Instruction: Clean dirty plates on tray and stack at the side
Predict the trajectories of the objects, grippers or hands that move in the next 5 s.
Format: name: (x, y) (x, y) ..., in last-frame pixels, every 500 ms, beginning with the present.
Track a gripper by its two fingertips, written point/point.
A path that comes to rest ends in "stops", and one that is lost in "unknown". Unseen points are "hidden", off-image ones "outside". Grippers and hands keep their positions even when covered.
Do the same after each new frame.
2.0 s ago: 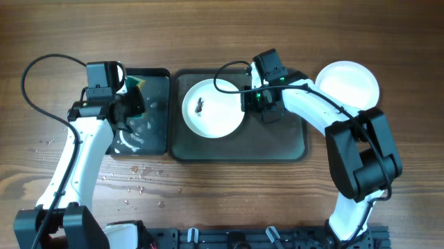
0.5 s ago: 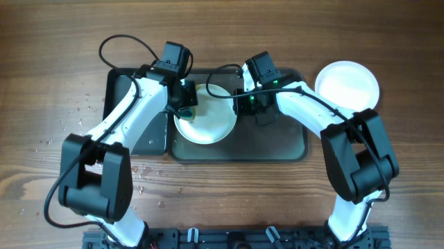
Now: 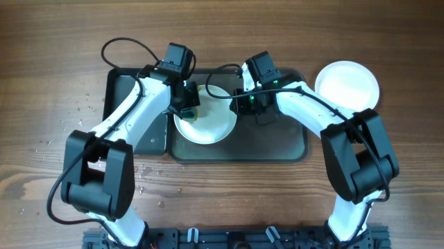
green and yellow sponge: (191, 104) (191, 104) (191, 104) (191, 104) (191, 104) (191, 104) (191, 104) (191, 106) (192, 110) (200, 110) (209, 108)
robot's left gripper: (188, 105)/(189, 105) (189, 105)/(190, 105) (189, 106)/(189, 106) (189, 106)/(189, 106) (189, 106)/(189, 106) (189, 106)/(189, 106) (189, 106)/(189, 106) (188, 106)/(188, 106) (188, 114)/(188, 114) (193, 115)/(194, 115) (216, 117)/(216, 117)

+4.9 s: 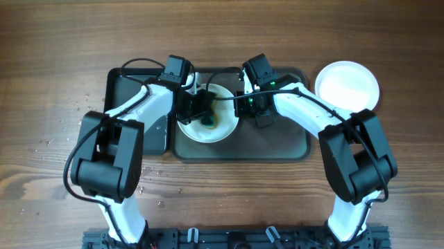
green and yellow sponge: (207, 109) (216, 101) (195, 108) (201, 106) (206, 105) (199, 96) (199, 103) (208, 98) (185, 108) (154, 121) (142, 127)
robot's left gripper: (213, 114)/(213, 114) (215, 104)/(215, 104) (193, 111)/(193, 111) (212, 119)/(212, 119) (214, 112)/(214, 112) (197, 95)/(197, 95) (198, 106)/(198, 106) (214, 104)/(214, 104) (152, 104)/(153, 103) (138, 128)/(140, 127) (125, 132)/(153, 125)

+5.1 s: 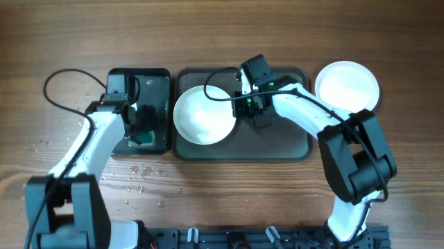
white plate with initial stain: (205, 115) (205, 115) (205, 115) (205, 115) (205, 115) (205, 114) (206, 112) (206, 113) (205, 105) (196, 94) (190, 94)
robot's left gripper: (123, 129)/(152, 121) (107, 92)/(142, 81) (107, 93)/(142, 81) (107, 93)/(142, 82) (107, 93)/(142, 82) (107, 93)/(142, 82) (104, 87)/(139, 74) (80, 97)/(108, 75) stops
robot's right gripper: (234, 111)/(234, 111) (231, 111)/(237, 111) (233, 111)/(234, 111) (231, 110)/(238, 111) (229, 111)/(241, 111) (234, 113)/(234, 113) (234, 113)/(234, 113) (234, 113)/(234, 113) (236, 101)/(236, 101) (226, 96)/(226, 96) (224, 98)/(224, 98)

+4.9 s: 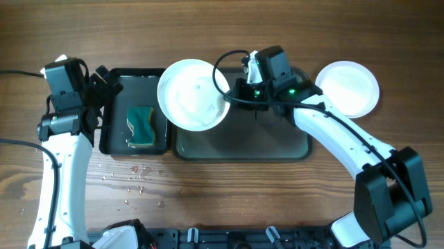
white plate with initial stain: (194, 95) (176, 89) (159, 83) (151, 75) (146, 63) (137, 49) (125, 47) (123, 48) (123, 52) (131, 58) (163, 56)
robot's right gripper: (225, 97)/(225, 97) (210, 91)/(210, 91) (186, 83)/(187, 83) (183, 67)/(184, 67) (179, 53)/(179, 53) (167, 34)/(167, 34) (152, 32)/(153, 32) (150, 32)/(150, 31) (146, 34)/(147, 34) (152, 45)/(152, 45) (176, 50)/(177, 50)

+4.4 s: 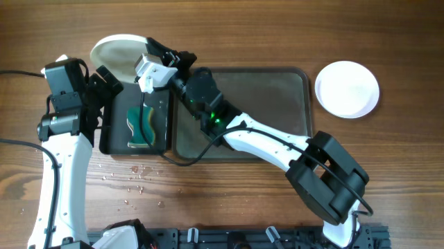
white plate with initial stain: (125, 59) (157, 56) (189, 53) (227, 53) (293, 64) (358, 74) (347, 90) (343, 90) (324, 82) (317, 79) (317, 79)
clean pinkish-white plate: (347, 89) (347, 89) (347, 89) (347, 89) (347, 89) (347, 89) (347, 89) (343, 90) (324, 82) (317, 79) (317, 79)
green and yellow sponge: (141, 127) (141, 127) (141, 127) (141, 127) (141, 127) (141, 127) (141, 127) (141, 127) (128, 129) (123, 130) (123, 130)
large dark grey tray: (243, 114) (243, 114) (243, 114) (243, 114) (243, 114) (243, 114) (243, 114) (243, 114) (228, 115) (222, 116) (221, 116)
small black water tray: (136, 112) (136, 112) (136, 112) (136, 112) (136, 112) (136, 112) (136, 112) (136, 112) (124, 115) (118, 116) (117, 116)
robot's right gripper: (148, 41)/(148, 41) (176, 46)/(176, 46) (181, 49)/(181, 49) (269, 53)/(270, 53) (345, 69)/(346, 69) (384, 93)/(384, 93) (370, 112)/(370, 112) (353, 108)/(363, 117) (315, 103)/(333, 115) (259, 110)/(289, 111) (275, 105)/(304, 108)

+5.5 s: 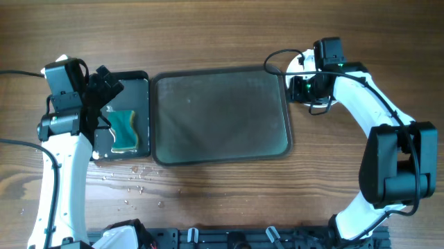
robot's left gripper: (81, 98)/(110, 76) (81, 98)/(110, 76) (81, 98)/(110, 76) (81, 98)/(110, 76) (81, 98)/(110, 76) (81, 98)/(110, 76) (81, 99)/(110, 76) (79, 91)/(107, 68) (129, 99)/(141, 96) (141, 105)/(141, 105) (147, 108)/(147, 108)
robot's right gripper: (289, 95)/(299, 96) (283, 113)/(295, 114) (289, 103)/(290, 103) (307, 88)/(308, 88) (306, 107)/(306, 107) (284, 86)/(306, 90) (275, 104)/(293, 106) (277, 117)/(289, 116) (283, 117)/(289, 116) stops

